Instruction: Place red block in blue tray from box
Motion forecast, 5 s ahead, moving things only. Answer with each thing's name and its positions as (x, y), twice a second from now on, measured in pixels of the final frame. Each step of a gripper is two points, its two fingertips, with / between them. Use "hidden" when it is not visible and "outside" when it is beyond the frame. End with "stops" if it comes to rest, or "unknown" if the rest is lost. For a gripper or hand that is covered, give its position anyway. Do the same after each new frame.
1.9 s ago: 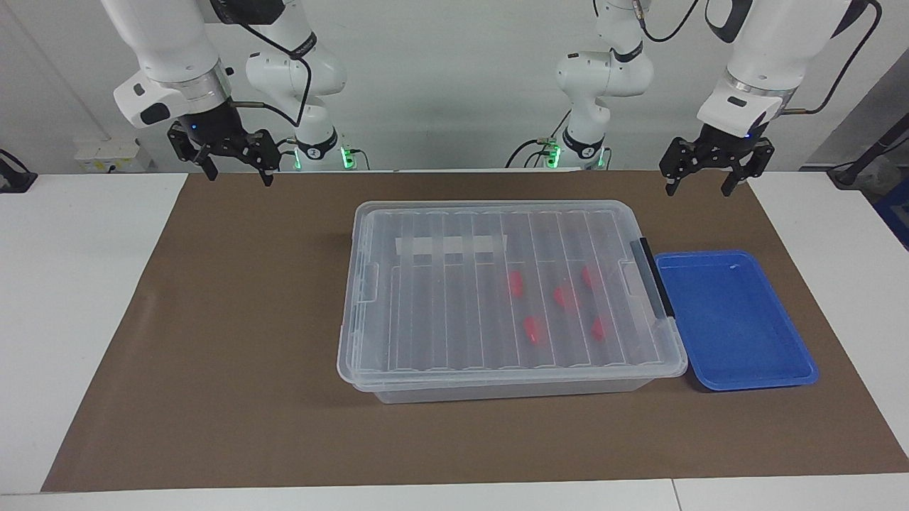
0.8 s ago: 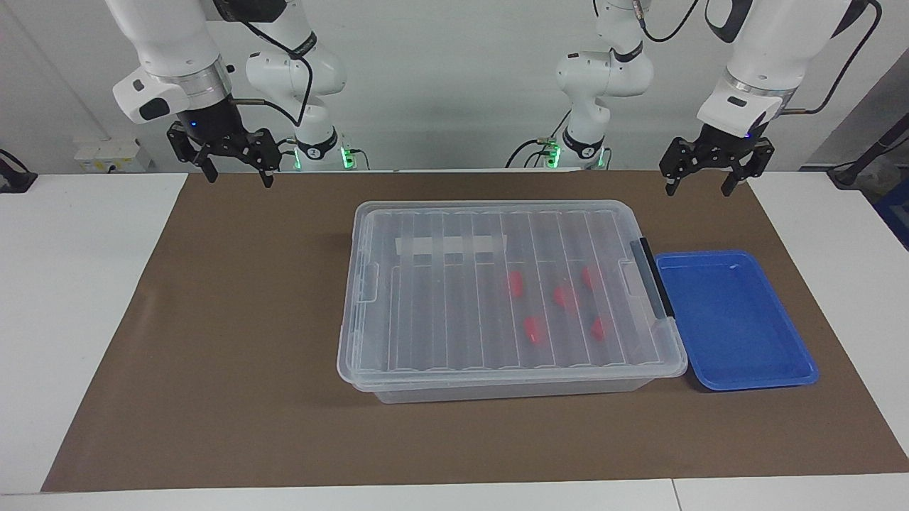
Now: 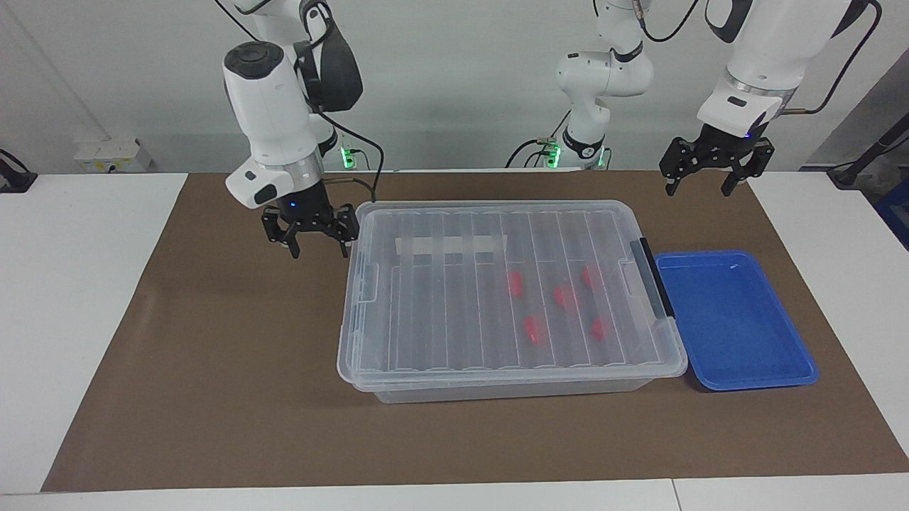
clear plastic box lid: (504, 288) (504, 288) (503, 288) (468, 290) (425, 290) (398, 288) (392, 288) stops
robot's left gripper: (674, 192)/(725, 191) (674, 192)/(725, 191) (674, 192)/(725, 191) (672, 192)/(724, 191) (634, 205)/(673, 189) (584, 276)/(615, 256) (570, 293)/(597, 274) (556, 297)/(583, 279) (546, 301)/(573, 284) (552, 305)/(575, 292) (560, 302)/(571, 296)
robot's right gripper: (297, 254)/(343, 253) (318, 270)/(361, 269) (314, 267)/(357, 266) (282, 273)/(326, 268) (243, 280)/(287, 269) (218, 283)/(262, 267) (213, 283)/(257, 266) (211, 276)/(256, 257) (210, 252)/(258, 236) (207, 220)/(259, 220) (223, 197)/(274, 203)

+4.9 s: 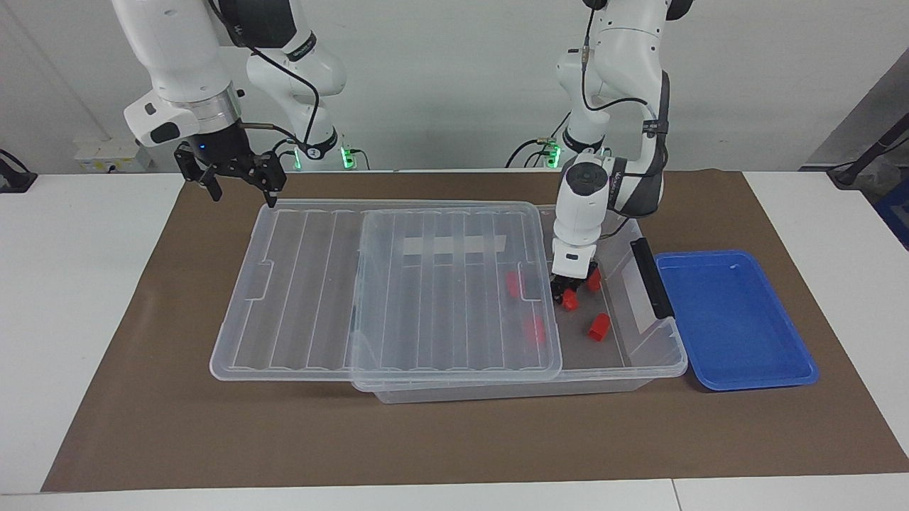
clear plastic box lid: (391, 287) (391, 287) (391, 287) (391, 287) (391, 287) (391, 287) (391, 287) (391, 287) (391, 287) (403, 289) (421, 290)
red block: (568, 298) (597, 277) (685, 241) (756, 245) (744, 270) (729, 292) (722, 305) (723, 311) stops
robot's left gripper: (559, 303)/(570, 297) (587, 279)/(600, 272) (671, 238)/(688, 233) (746, 240)/(764, 238) (739, 273)/(755, 273) (715, 292)/(728, 291) (712, 308)/(726, 308) (714, 312)/(728, 312) (714, 315)/(728, 315) (712, 315)/(729, 315) (716, 296)/(747, 298)
robot's right gripper: (220, 197)/(271, 203) (222, 196)/(273, 203) (222, 196)/(274, 203) (218, 196)/(269, 203) (216, 196)/(268, 204) (206, 205)/(252, 212) (206, 257)/(211, 258) (205, 308)/(205, 309) (211, 329)/(211, 329) (231, 330)/(231, 330) (251, 328)/(251, 328)

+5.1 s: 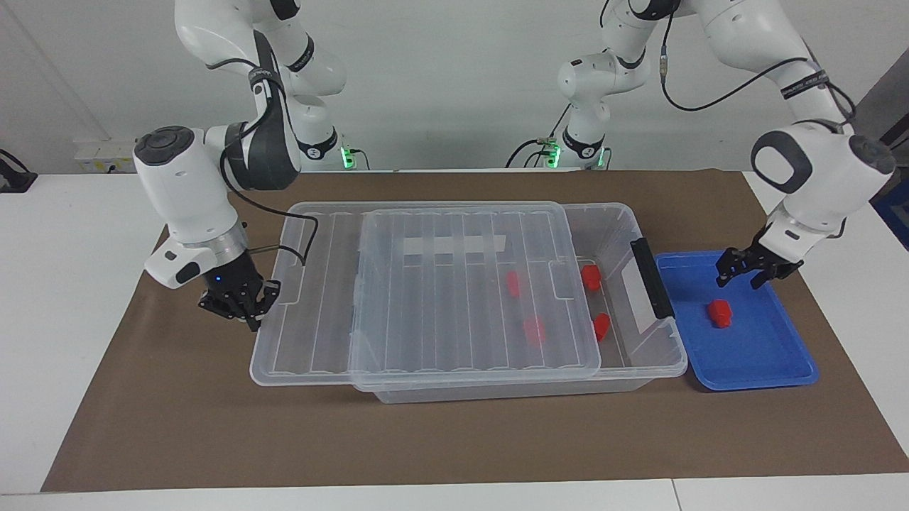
clear plastic box lid: (425, 290) (458, 290) (488, 288) (500, 288) stops
robot's left gripper: (723, 285)/(755, 286) (723, 204)/(773, 207) (691, 178)/(743, 183) (649, 186)/(699, 191) (658, 183)/(708, 186) (654, 195)/(705, 197) (645, 189)/(695, 191) (651, 185)/(701, 186) stops
robot's right gripper: (256, 327)/(257, 327) (294, 319)/(294, 319) (327, 311)/(327, 311) (337, 309)/(338, 308) (341, 308)/(341, 307) (339, 302)/(340, 302) (300, 265)/(304, 265) (253, 226)/(294, 229) (234, 193)/(285, 199) stops

